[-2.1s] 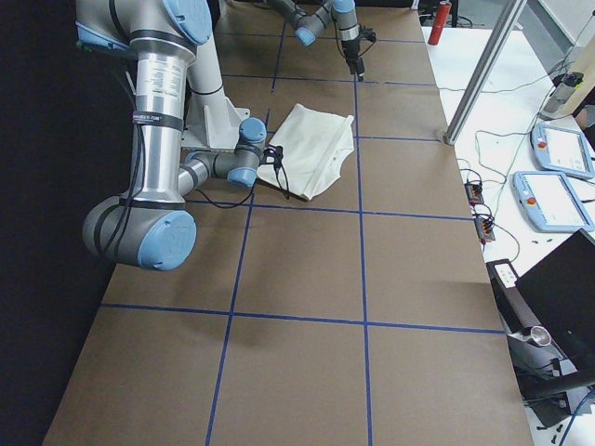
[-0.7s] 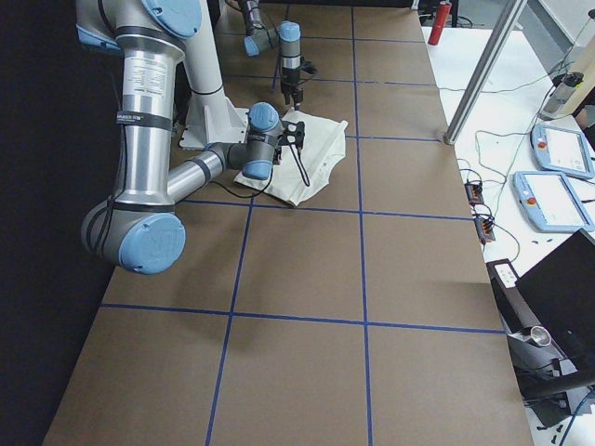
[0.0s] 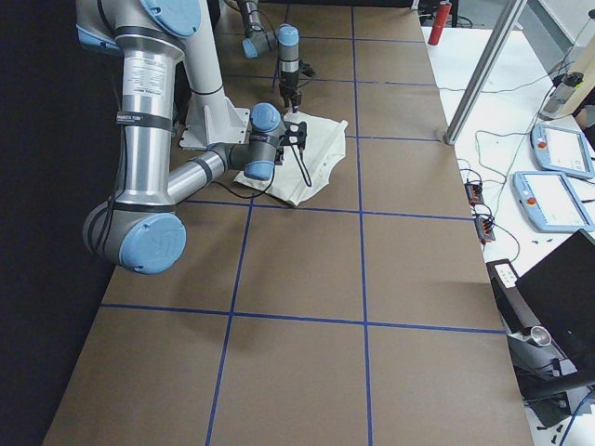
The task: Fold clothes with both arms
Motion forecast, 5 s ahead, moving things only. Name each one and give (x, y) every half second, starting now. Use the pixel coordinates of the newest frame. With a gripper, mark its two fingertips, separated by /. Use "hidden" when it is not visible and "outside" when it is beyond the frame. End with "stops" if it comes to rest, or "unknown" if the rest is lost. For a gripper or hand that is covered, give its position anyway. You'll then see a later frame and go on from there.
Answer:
cream cloth garment: (297, 156) (297, 156) (302, 153) (312, 148) (326, 142) (336, 138) stops
robot's left gripper: (287, 108)/(294, 113) (290, 112)/(291, 113) (296, 110)/(297, 110) (327, 101)/(327, 101) (365, 102)/(365, 102) (384, 110)/(384, 110) (386, 111)/(387, 112) (379, 95)/(386, 102) (358, 74)/(364, 81) (346, 66)/(350, 72) (344, 65)/(348, 72)
robot's right gripper: (284, 135)/(282, 158) (285, 136)/(283, 159) (285, 138)/(283, 162) (287, 141)/(284, 165) (291, 145)/(288, 169) (292, 148)/(289, 171) (293, 148)/(290, 172) (302, 150)/(299, 173) (305, 137)/(302, 156) (293, 131)/(291, 146) (287, 141)/(285, 154)

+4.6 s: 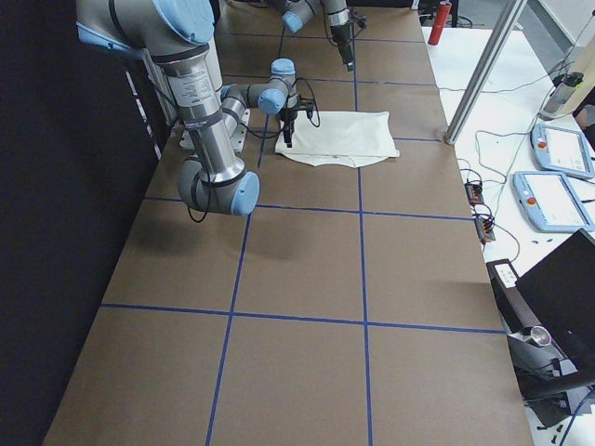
robot's left gripper: (345, 65)/(350, 72) (344, 65)/(348, 72) (343, 65)/(347, 72) (343, 66)/(347, 72) (342, 67)/(346, 73) (341, 67)/(346, 73) (339, 69)/(343, 75) (338, 70)/(342, 76) (338, 70)/(342, 77) (338, 71)/(342, 77) (319, 81)/(327, 86)
robot's right gripper: (292, 133)/(290, 147) (287, 142)/(285, 155) (285, 146)/(283, 158) (284, 146)/(282, 158) (284, 148)/(282, 159) (285, 149)/(283, 160) (286, 153)/(284, 164) (294, 155)/(292, 166) (309, 137)/(309, 149) (322, 132)/(323, 145) (315, 121)/(316, 136)

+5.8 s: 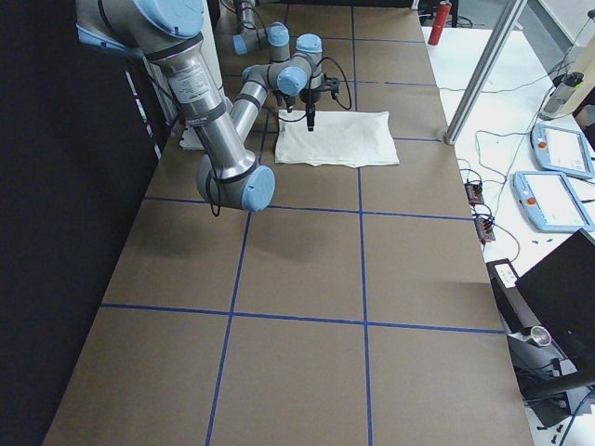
robot's right gripper: (311, 115)/(311, 131) (311, 115)/(311, 131) (311, 115)/(311, 131) (312, 115)/(312, 131) (313, 115)/(313, 131) (313, 117)/(312, 133) (305, 118)/(299, 134) (297, 128)/(285, 142) (290, 140)/(277, 153) (288, 144)/(275, 157) (287, 145)/(275, 157)

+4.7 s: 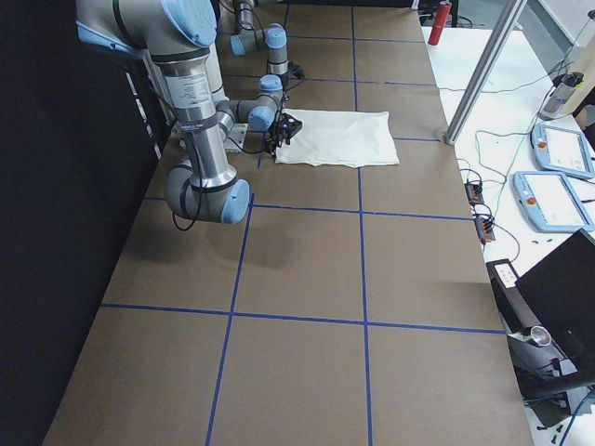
cream cloth garment: (336, 138) (336, 138) (336, 138) (336, 138) (336, 138) (336, 138) (337, 137) (338, 137) (328, 133) (318, 128) (321, 128)
robot's left gripper: (281, 113)/(281, 113) (281, 113)/(281, 113) (281, 113)/(281, 113) (281, 113)/(281, 113) (281, 113)/(281, 113) (281, 113)/(281, 113) (281, 113)/(281, 114) (281, 112)/(281, 112) (272, 99)/(272, 99) (254, 88)/(254, 89) (270, 85)/(271, 85)
robot's right gripper: (288, 145)/(275, 157) (287, 145)/(274, 158) (287, 149)/(274, 161) (286, 148)/(273, 161) (285, 150)/(275, 159) (286, 150)/(277, 158) (283, 153)/(283, 153) (285, 147)/(284, 148) (281, 138)/(280, 139) (261, 125)/(260, 126) (284, 121)/(284, 122)

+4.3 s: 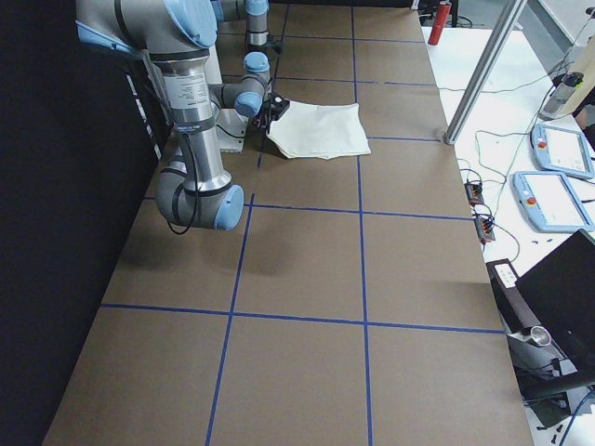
cream cloth garment: (316, 128) (320, 128) (324, 128) (328, 128) (334, 129) (337, 130) (337, 131) (337, 131) (336, 130) (332, 129) (329, 128)
robot's left gripper: (258, 90)/(258, 90) (258, 87)/(258, 88) (294, 86)/(294, 86) (337, 86)/(338, 86) (351, 92)/(356, 96) (351, 86)/(357, 92) (344, 98)/(350, 99) (336, 106)/(341, 106) (325, 109)/(331, 108) (310, 110)/(314, 109) (291, 107)/(294, 106)
robot's right gripper: (267, 129)/(267, 130) (270, 122)/(269, 123) (307, 122)/(306, 122) (345, 122)/(344, 123) (362, 128)/(356, 135) (379, 122)/(369, 138) (389, 122)/(380, 140) stops

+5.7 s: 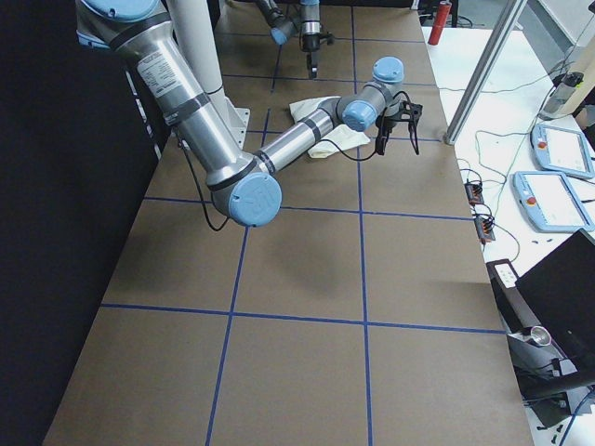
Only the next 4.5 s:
robot's left gripper: (312, 80)/(314, 79) (352, 42)/(352, 46) outside/(362, 6) outside outside outside stops
robot's right gripper: (388, 135)/(382, 155) (391, 177)/(390, 199) (376, 230)/(380, 257) (350, 270)/(352, 302) (344, 275)/(345, 307) (342, 281)/(342, 314) stops

